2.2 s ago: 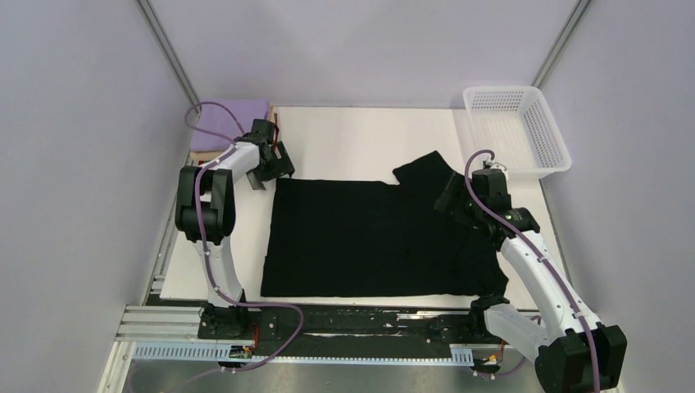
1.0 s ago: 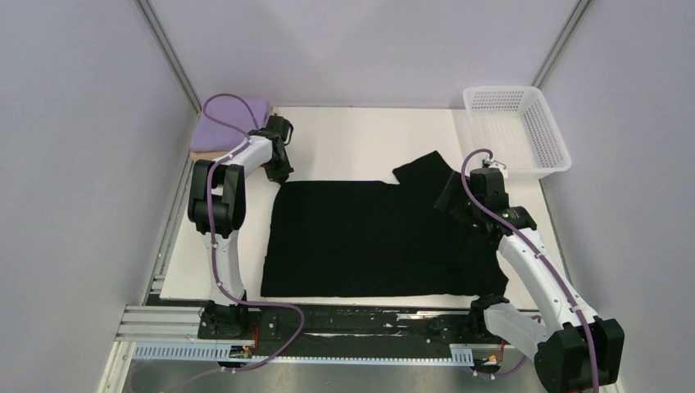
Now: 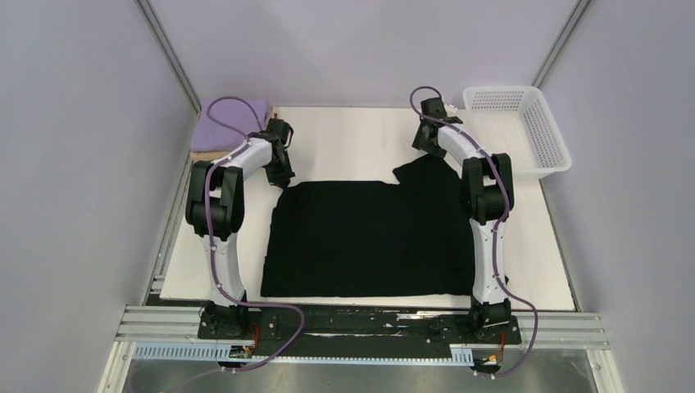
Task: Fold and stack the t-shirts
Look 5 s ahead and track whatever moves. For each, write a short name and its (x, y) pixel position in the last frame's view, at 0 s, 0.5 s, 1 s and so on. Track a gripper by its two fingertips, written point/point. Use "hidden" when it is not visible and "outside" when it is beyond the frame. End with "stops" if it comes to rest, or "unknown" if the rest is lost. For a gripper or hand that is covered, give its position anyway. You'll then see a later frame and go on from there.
black t-shirt: (386, 233) (385, 234) (385, 234) (384, 235) (384, 245) (384, 253) stops
robot's left gripper: (286, 187)/(286, 187) (287, 188)/(287, 188) (287, 189)/(287, 189) (289, 188)/(289, 188) (283, 201)/(283, 201) (275, 225)/(275, 225) (274, 244)/(274, 244) (268, 260)/(279, 256) (268, 232)/(297, 220) (292, 259)/(319, 252) (259, 245)/(287, 233)
robot's right gripper: (423, 149)/(438, 155) (430, 156)/(441, 160) (436, 158)/(437, 159) (440, 169)/(441, 169) (447, 190)/(448, 190) (456, 218)/(457, 218) (460, 245)/(462, 245) (465, 258)/(471, 259) (444, 238)/(479, 254) (428, 237)/(457, 255) (434, 242)/(462, 261)

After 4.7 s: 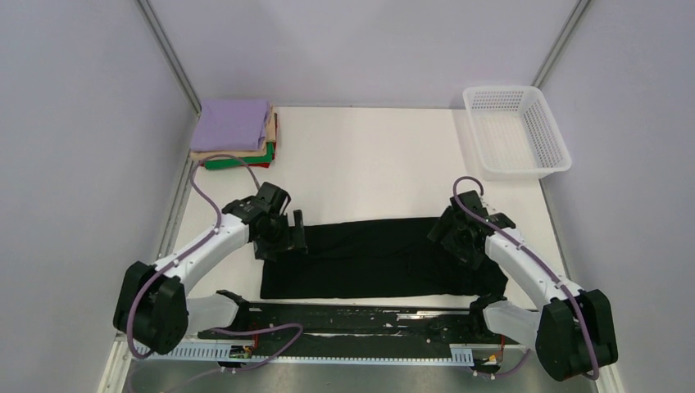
robot's left gripper: (277, 258)/(306, 250) (262, 240)/(288, 228) (266, 270)/(290, 257) (269, 276)/(290, 264) (277, 272)/(283, 268) (280, 271)/(280, 271) (271, 276)/(279, 271) (277, 274)/(279, 273) (276, 241)/(276, 241) (276, 203)/(276, 203) (251, 254)/(268, 245)

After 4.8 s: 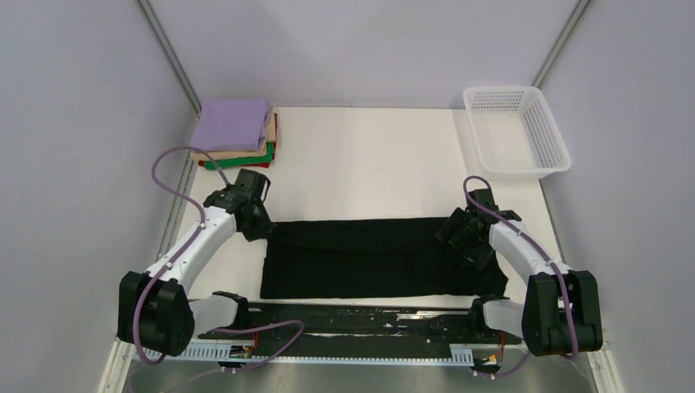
black t-shirt: (384, 258) (384, 258) (384, 258) (379, 243) (373, 211) (374, 198) (372, 199) (372, 199) (372, 199) (371, 200) (367, 203)
robot's left gripper: (267, 235)/(267, 235) (250, 242)/(278, 227) (303, 234)/(329, 227) (301, 243)/(327, 235) (316, 245)/(340, 236) (351, 245)/(377, 241) (316, 244)/(345, 243) (303, 266)/(325, 266) (322, 268)/(322, 268) (319, 271)/(319, 271) (318, 276)/(318, 276)
robot's right gripper: (438, 244)/(465, 265) (436, 242)/(463, 262) (434, 230)/(459, 251) (428, 219)/(453, 239) (393, 139)/(415, 153) (365, 115)/(384, 128) (379, 120)/(405, 129) (392, 221)/(419, 232) (383, 265)/(406, 272) (386, 291)/(398, 294) (390, 291)/(391, 292)

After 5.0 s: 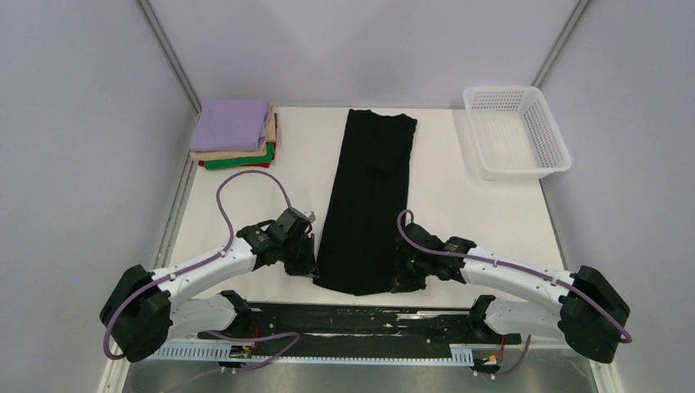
black t-shirt: (367, 203) (371, 183) (371, 174) (371, 170) (371, 168) (371, 168) (371, 168) (370, 164) stops
robot's left gripper: (318, 275)/(318, 275) (329, 221)/(329, 221) (333, 186)/(333, 186) (336, 173)/(336, 173) (329, 161)/(349, 158) (309, 172)/(334, 166) (294, 220)/(320, 212) (299, 219)/(323, 210) (306, 201)/(324, 194) (318, 197)/(325, 195) (324, 199)/(324, 199)
robot's right gripper: (390, 290)/(391, 290) (396, 240)/(396, 241) (403, 200)/(404, 201) (406, 188)/(407, 189) (401, 168)/(409, 173) (394, 169)/(418, 180) (340, 176)/(361, 178) (331, 149)/(351, 152) (359, 164)/(384, 165) (387, 208)/(415, 212) (392, 221)/(408, 224)

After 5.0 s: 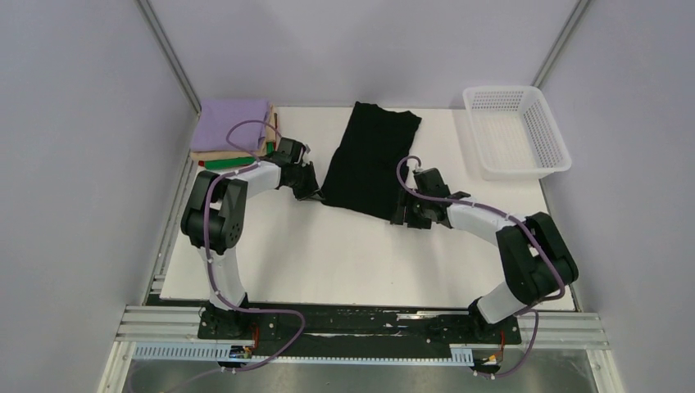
black t-shirt: (370, 162) (366, 166) (359, 190) (354, 213) (356, 216) (360, 215) (361, 211) (361, 206) (360, 206) (361, 209) (367, 219)
robot's left gripper: (324, 199)/(324, 199) (325, 204)/(325, 204) (310, 213)/(310, 213) (294, 218)/(294, 218) (310, 192)/(310, 192) (324, 178)/(324, 178) (330, 173)/(330, 173) (317, 168)/(341, 162) (327, 173)/(352, 167) (337, 212)/(359, 206) (344, 227)/(367, 225)
robot's right gripper: (392, 222)/(407, 224) (390, 218)/(391, 218) (379, 232)/(380, 232) (377, 253)/(377, 252) (393, 226)/(394, 226) (401, 213)/(401, 214) (402, 198)/(402, 198) (400, 180)/(411, 190) (381, 181)/(396, 188) (378, 182)/(396, 193) (383, 178)/(403, 186)

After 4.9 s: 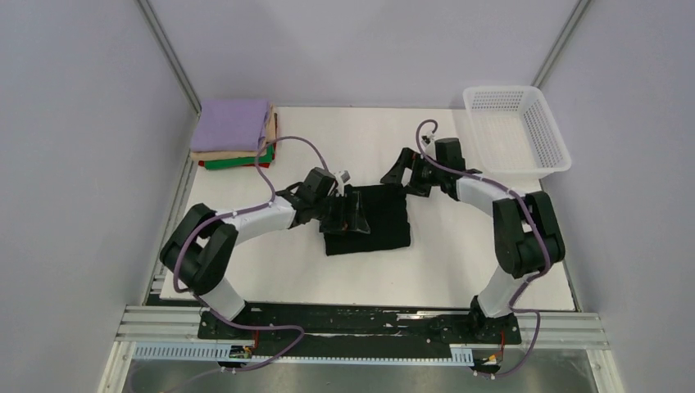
black t-shirt: (367, 219) (367, 218) (366, 217) (366, 217) (366, 217) (366, 217) (367, 217) (368, 216) (370, 215) (325, 181) (277, 144)
robot's left gripper: (345, 231)/(368, 229) (337, 196)/(362, 191) (337, 195)/(359, 187) (330, 187)/(354, 181) (339, 243)/(361, 241) (331, 230)/(355, 230) (314, 212)/(339, 208) (339, 213)/(358, 212) (346, 206)/(346, 206) (295, 158)/(295, 158) (256, 111)/(256, 111)
robot's right gripper: (382, 180)/(402, 189) (379, 206)/(392, 214) (383, 231)/(398, 244) (384, 216)/(401, 225) (384, 209)/(399, 223) (391, 202)/(408, 211) (414, 191)/(439, 197) (419, 194)/(446, 200) stops

